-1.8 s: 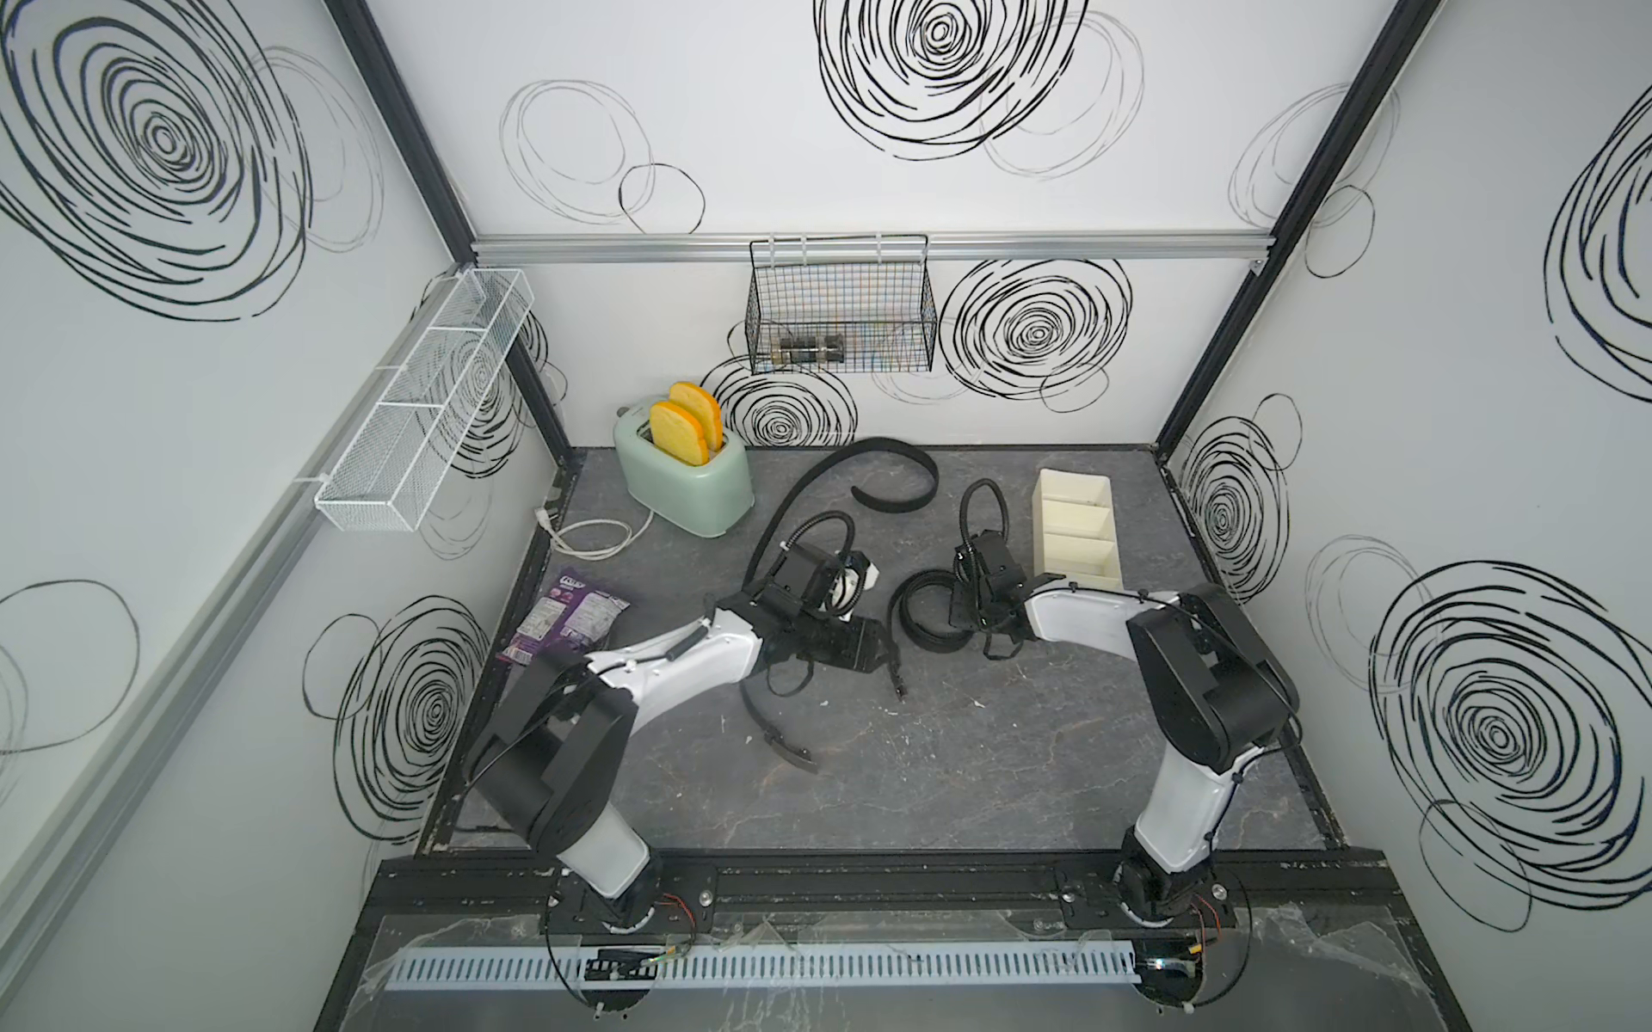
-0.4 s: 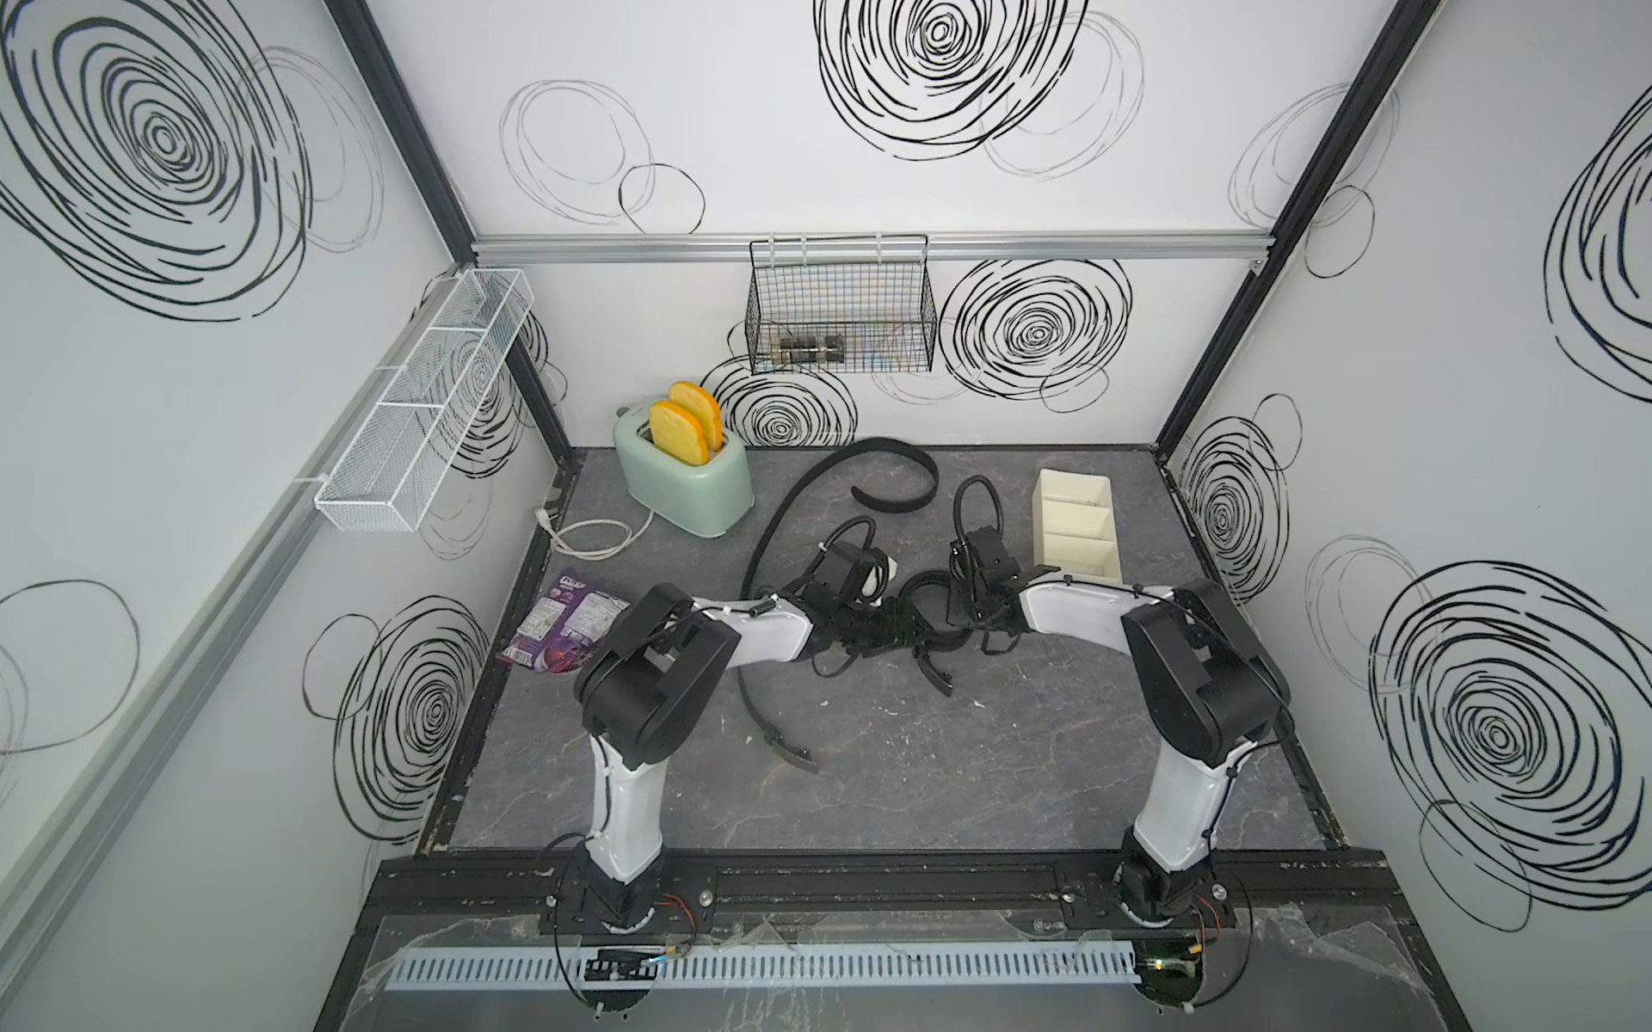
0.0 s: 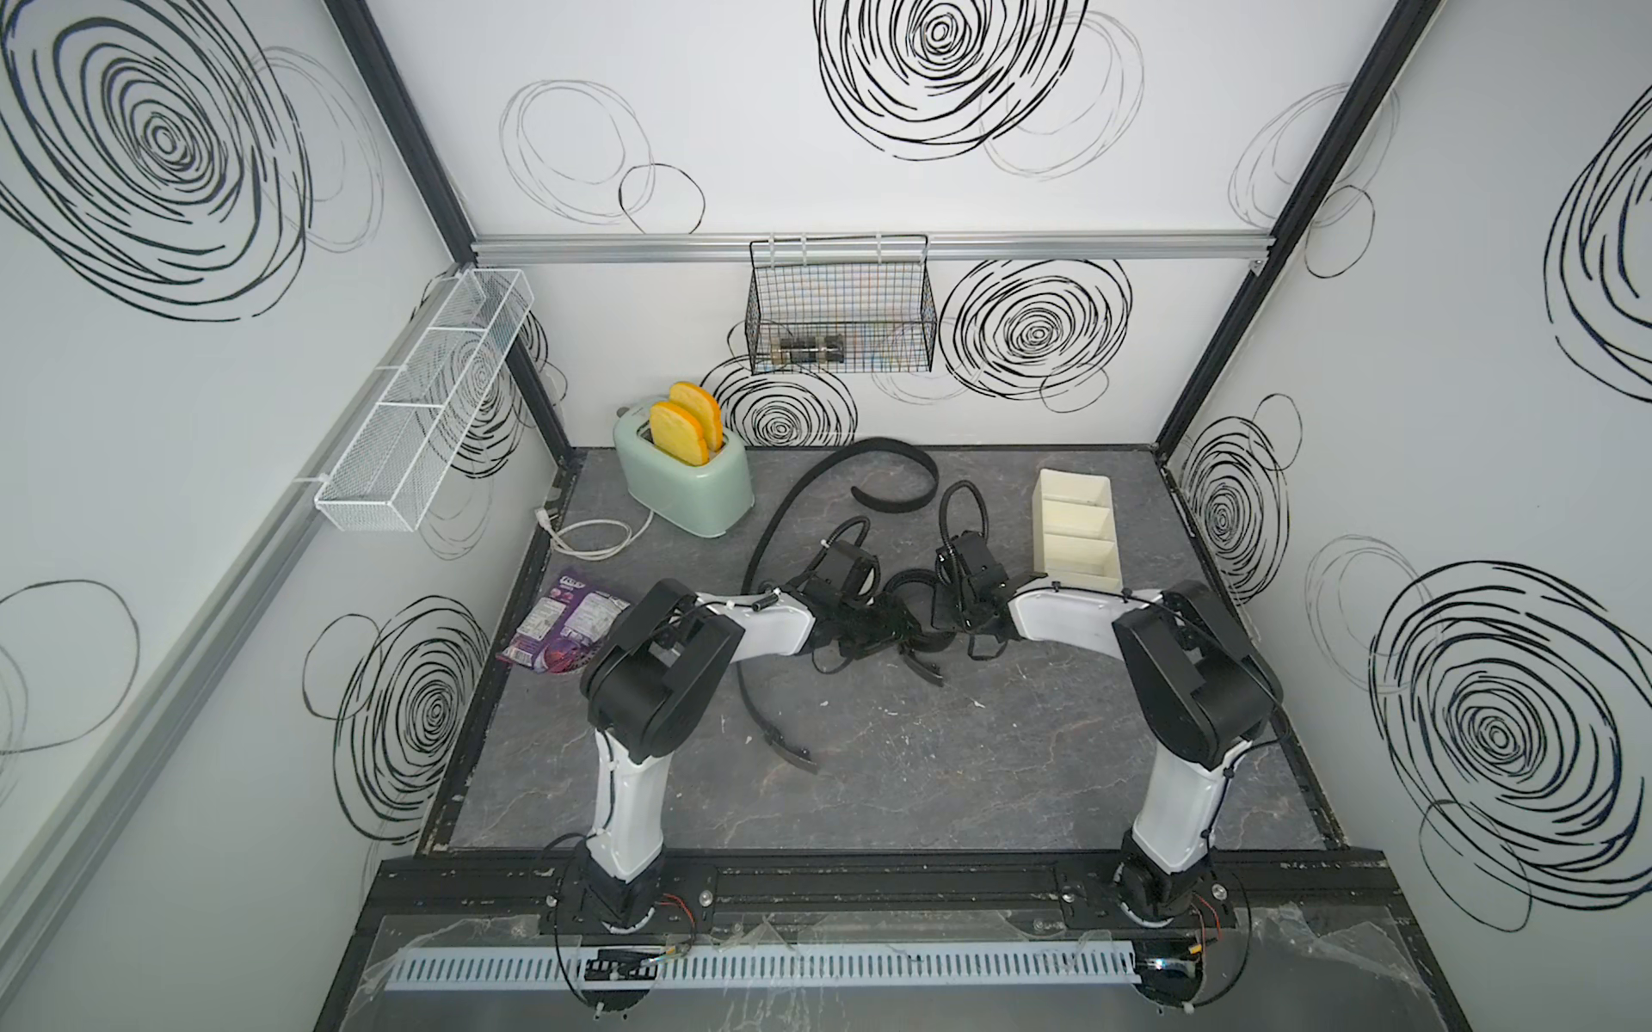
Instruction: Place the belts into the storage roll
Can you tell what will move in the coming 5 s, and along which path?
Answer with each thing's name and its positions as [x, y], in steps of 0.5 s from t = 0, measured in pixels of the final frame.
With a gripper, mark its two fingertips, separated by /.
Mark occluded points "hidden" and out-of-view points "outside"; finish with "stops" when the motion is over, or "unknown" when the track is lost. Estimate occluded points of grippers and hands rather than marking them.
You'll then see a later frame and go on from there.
right gripper: [934, 611]/[950, 617] [927, 617]/[942, 622] [921, 622]/[937, 627] [926, 575]/[941, 586] [931, 529]/[945, 546] [930, 518]/[944, 540] [924, 556]/[939, 580] [922, 568]/[939, 593] [918, 557]/[936, 580] stops

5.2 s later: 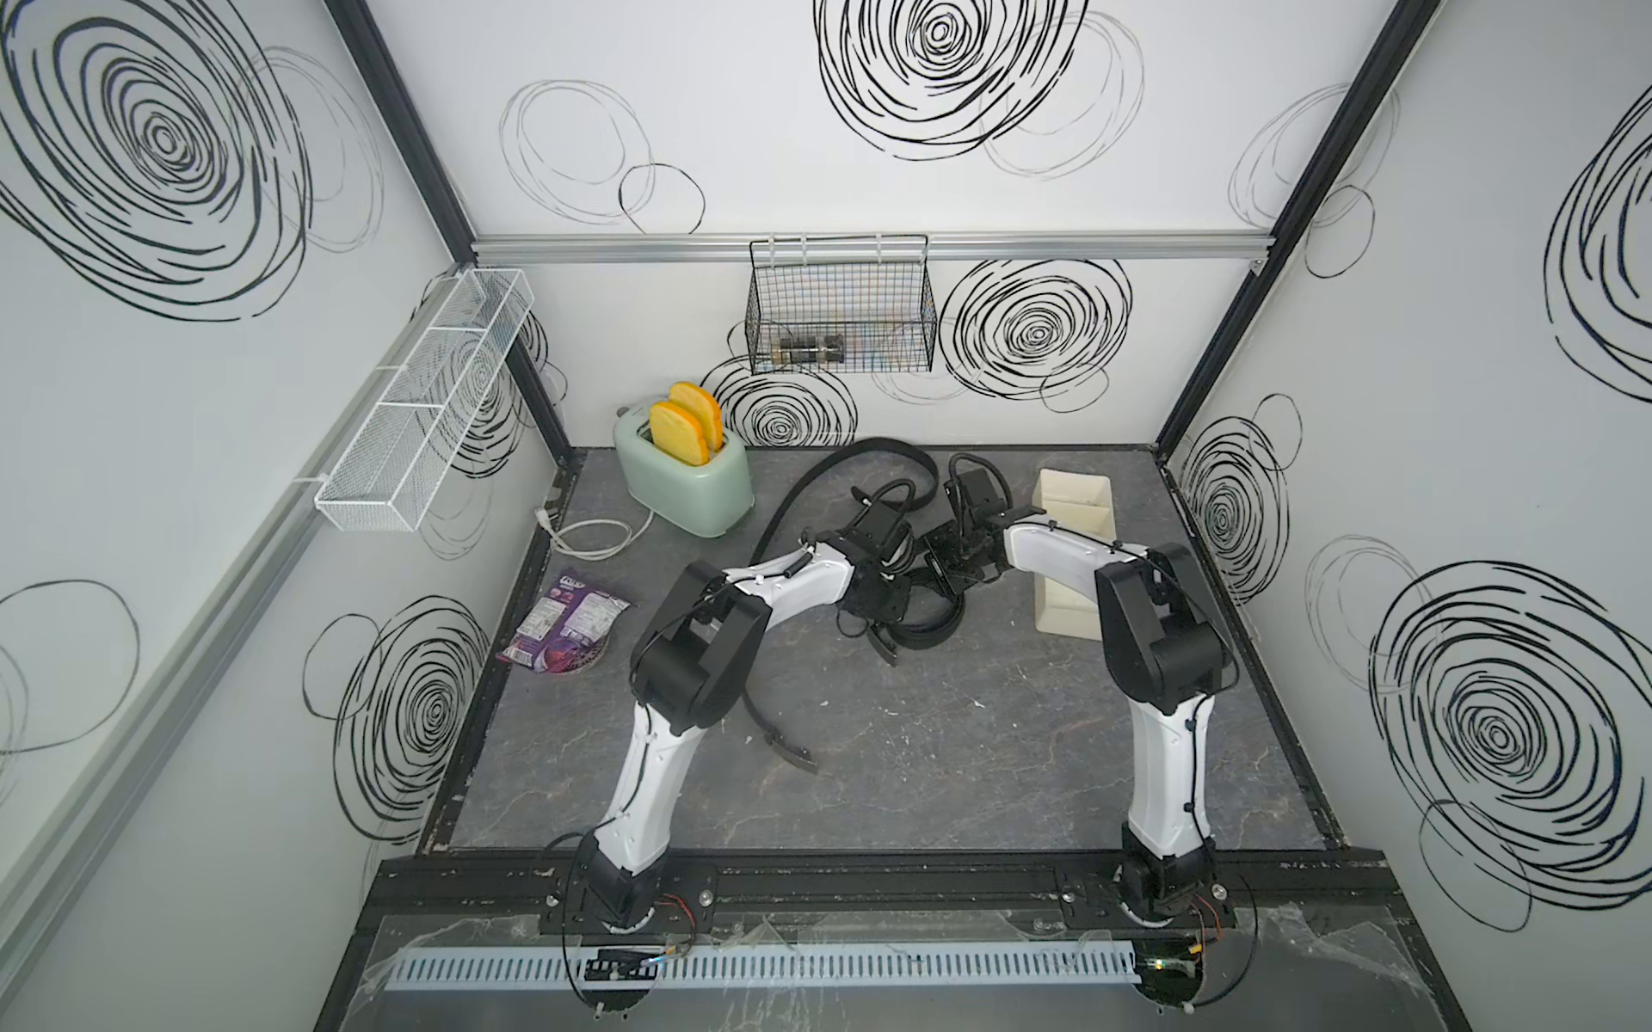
coiled black belt: [919, 609] [921, 611] [924, 614] [993, 579] [1062, 543] [1160, 544] [1194, 545] [1185, 550] [1174, 554] [1160, 561] [1142, 569]
left gripper: [898, 609]/[891, 619] [903, 614]/[896, 624] [906, 619]/[898, 630] [875, 618]/[869, 630] [844, 617]/[840, 630] [837, 620]/[835, 633] [842, 625]/[839, 635] [842, 627]/[839, 638] stops
right gripper: [911, 555]/[929, 573] [914, 568]/[932, 580] [919, 573]/[934, 583] [973, 544]/[987, 555] [1027, 515]/[1040, 527] [1096, 522]/[1108, 532] [1118, 544]/[1131, 555] [1109, 544]/[1122, 554] [1105, 540]/[1118, 550] [1096, 550]/[1109, 560] [1082, 558]/[1095, 569]

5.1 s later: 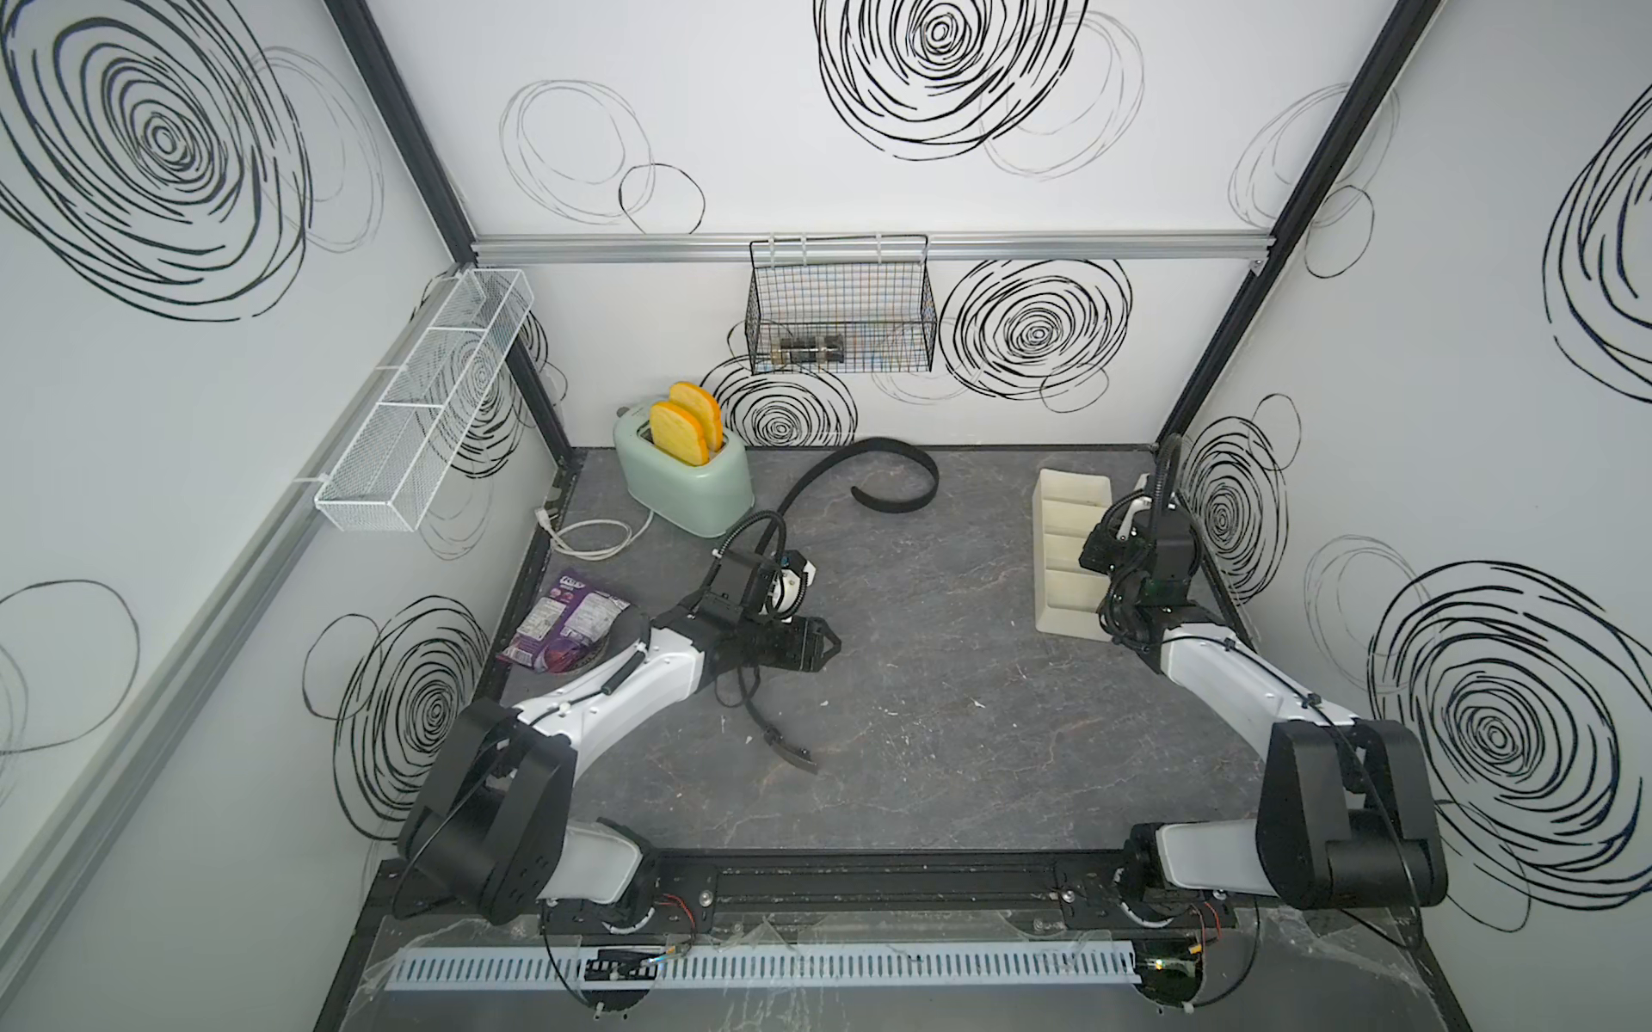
coiled black belt: [1138, 570] [1112, 580] stops
left gripper: [842, 640]/[839, 650] [839, 646]/[836, 657] [839, 650]/[836, 660] [838, 654]/[835, 664] [836, 657]/[834, 668] [831, 651]/[828, 661] [824, 642]/[821, 653] [817, 634]/[814, 644] [790, 623]/[787, 634] [778, 631]/[775, 643] [773, 646]/[770, 658]
right gripper: [1079, 560]/[1092, 570] [1057, 571]/[1070, 581] [1053, 580]/[1066, 591] [1052, 588]/[1065, 598] [1051, 595]/[1064, 605] [1057, 577]/[1065, 594] [1066, 553]/[1067, 578] [1075, 529]/[1068, 563] [940, 524]/[947, 553] [889, 523]/[908, 553] [893, 519]/[914, 544]

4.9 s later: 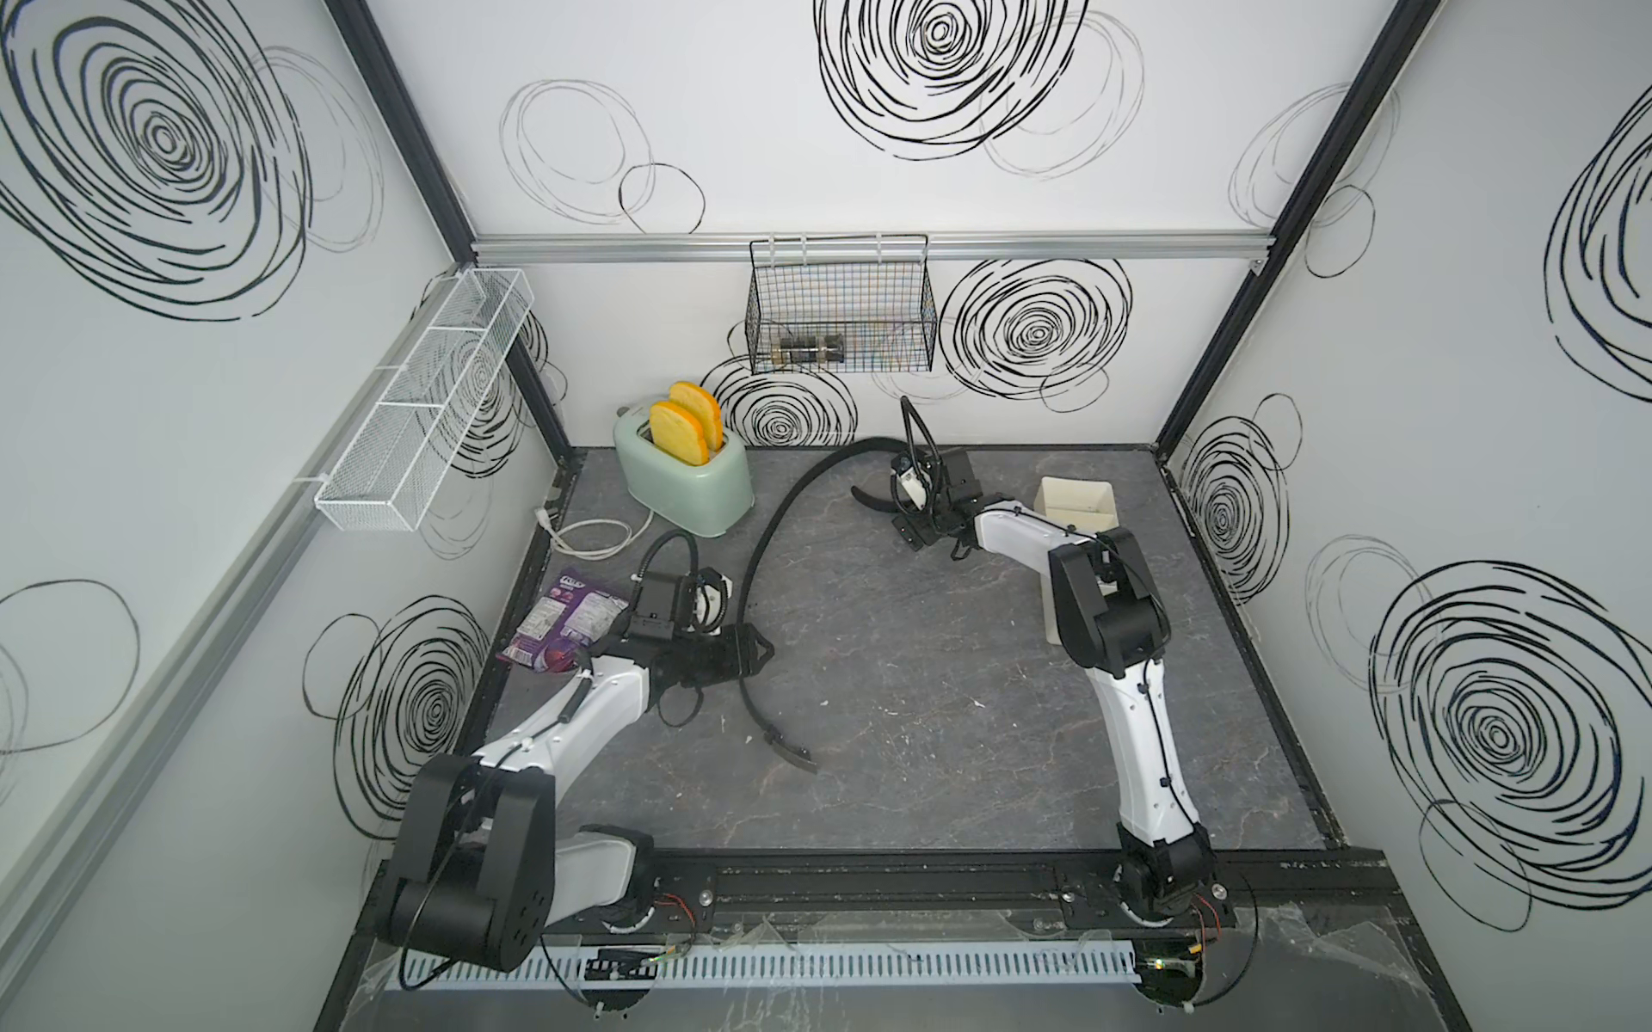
long black belt with buckle: [823, 550] [818, 550] [816, 550] [817, 550] [820, 554] [825, 581] [821, 615] [821, 617] [822, 619] [830, 630] [837, 632]
right gripper: [893, 521]/[914, 547] [893, 511]/[914, 531] [895, 525]/[921, 550] [897, 514]/[918, 537] [900, 474]/[911, 490] [902, 526]/[917, 546] [853, 584]/[876, 621] [886, 621]/[916, 651] [896, 611]/[920, 637] [859, 583]/[872, 609] [866, 535]/[877, 554]

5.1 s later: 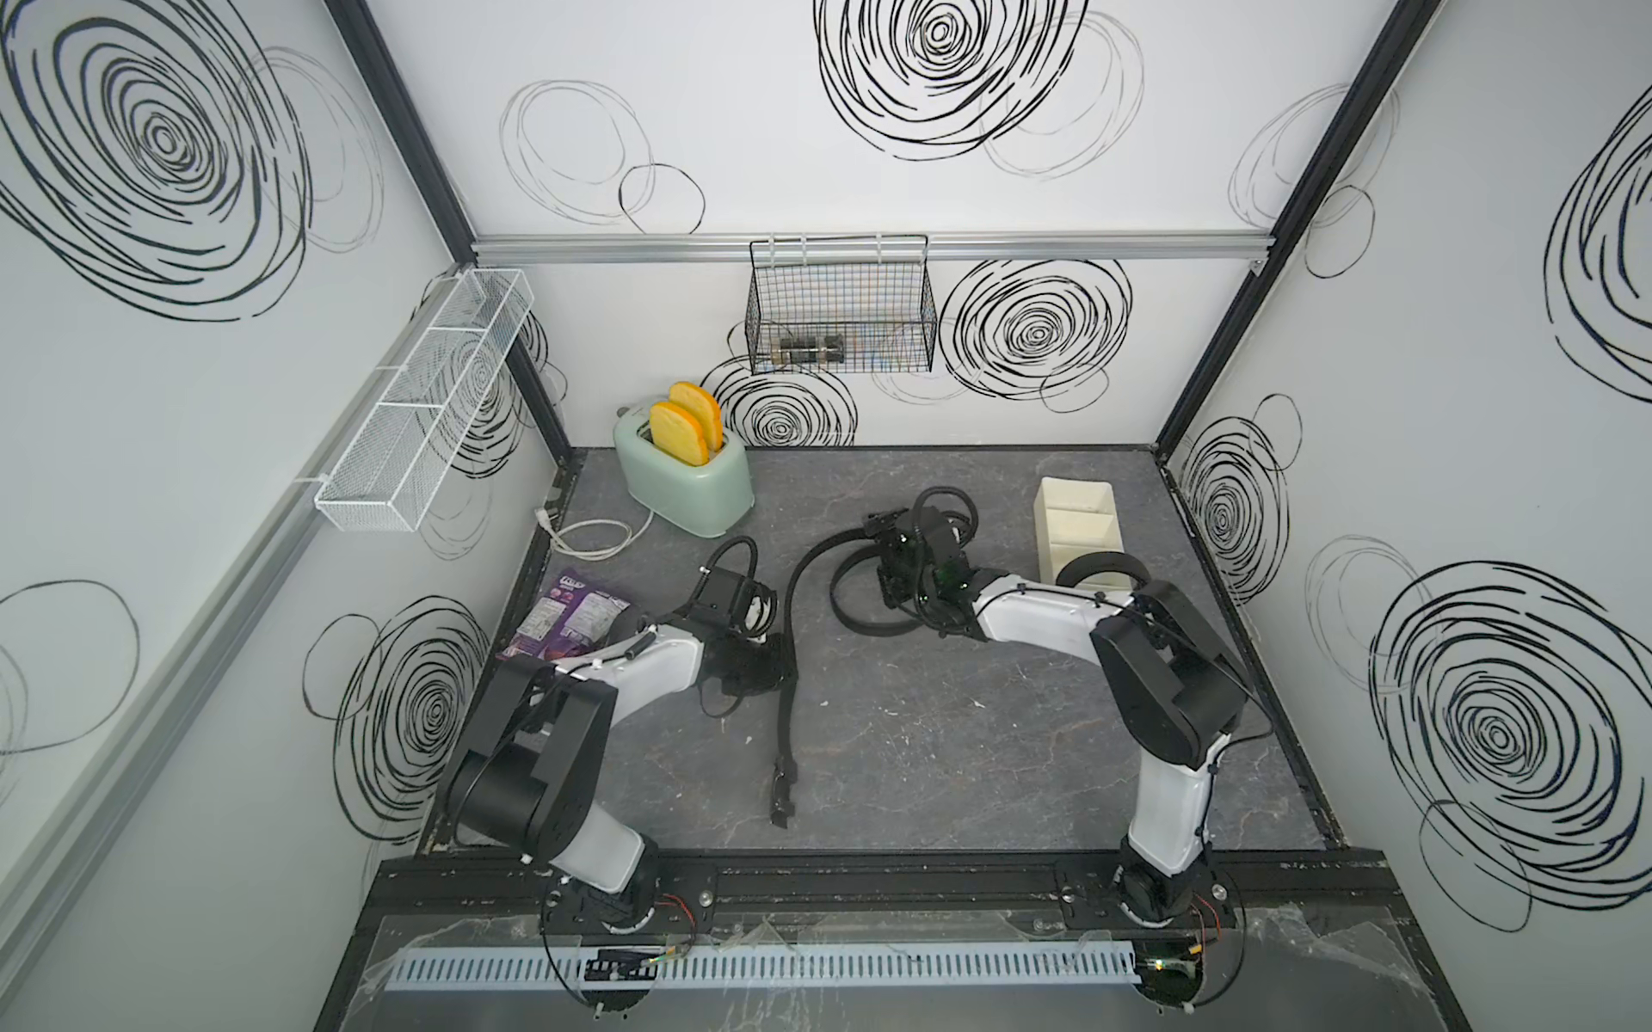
long black belt with buckle: [839, 632] [842, 635] [844, 635] [844, 640] [839, 640] [847, 622] [847, 627] [851, 632] [882, 632] [902, 634] [906, 639]
left gripper: [795, 663]/[790, 679] [798, 660]/[792, 676] [803, 660]/[798, 676] [805, 663]/[800, 679] [792, 663]/[787, 679] [751, 645]/[749, 660] [768, 660]/[764, 676] [792, 675]/[787, 691] [868, 689]/[862, 706] [887, 668]/[883, 685] [835, 617]/[832, 631]
right gripper: [870, 524]/[880, 542] [842, 529]/[852, 544] [831, 539]/[842, 555] [808, 562]/[821, 573] [805, 547]/[816, 560] [924, 557]/[939, 573] [921, 559]/[937, 570] [915, 558]/[930, 565] [886, 540]/[902, 546] [883, 551]/[899, 557] [905, 588]/[920, 594]

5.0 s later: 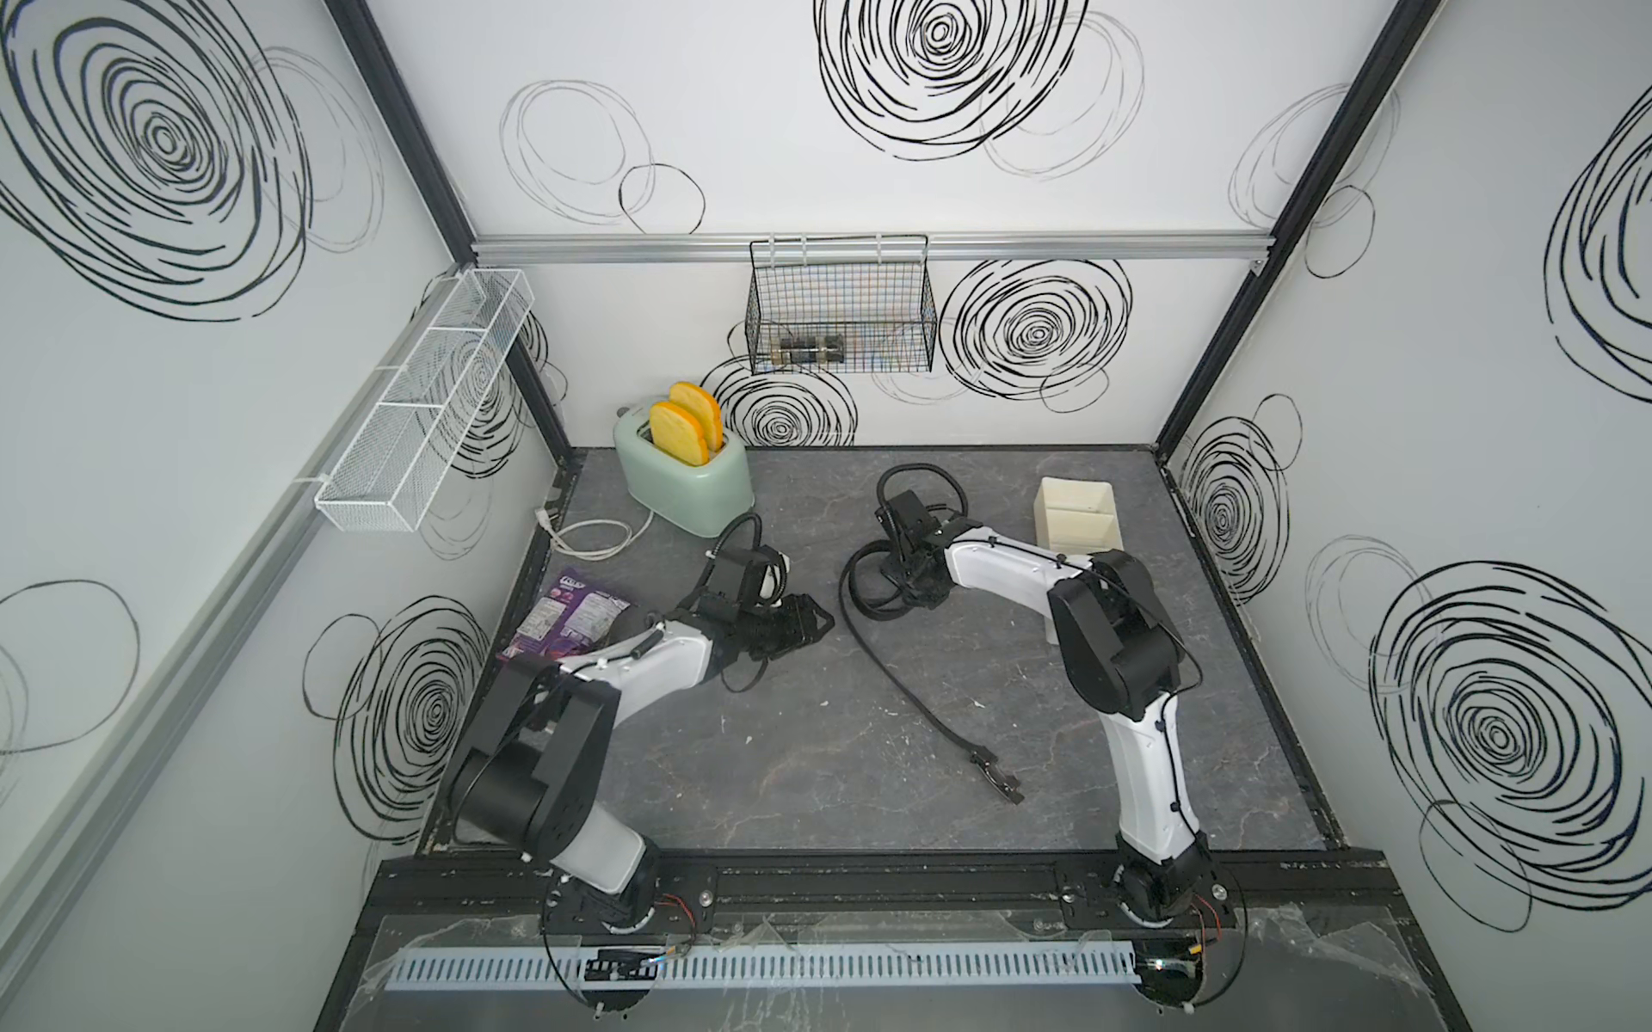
long black belt with buckle: [906, 640] [906, 640] [904, 643] [898, 647] [885, 653] [876, 655] [883, 650] [892, 644] stops
left gripper: [831, 614]/[829, 627] [862, 617]/[857, 632] [854, 613]/[851, 629] [844, 619]/[841, 635] [807, 653]/[804, 668] [802, 676]/[798, 691] [822, 626]/[818, 641] [842, 561]/[839, 574] [865, 555]/[862, 568] [869, 539]/[864, 554] [872, 539]/[865, 552]
right gripper: [906, 591]/[921, 596] [901, 591]/[916, 596] [908, 594]/[923, 599] [917, 596]/[933, 601] [910, 583]/[925, 588] [890, 560]/[906, 565] stops

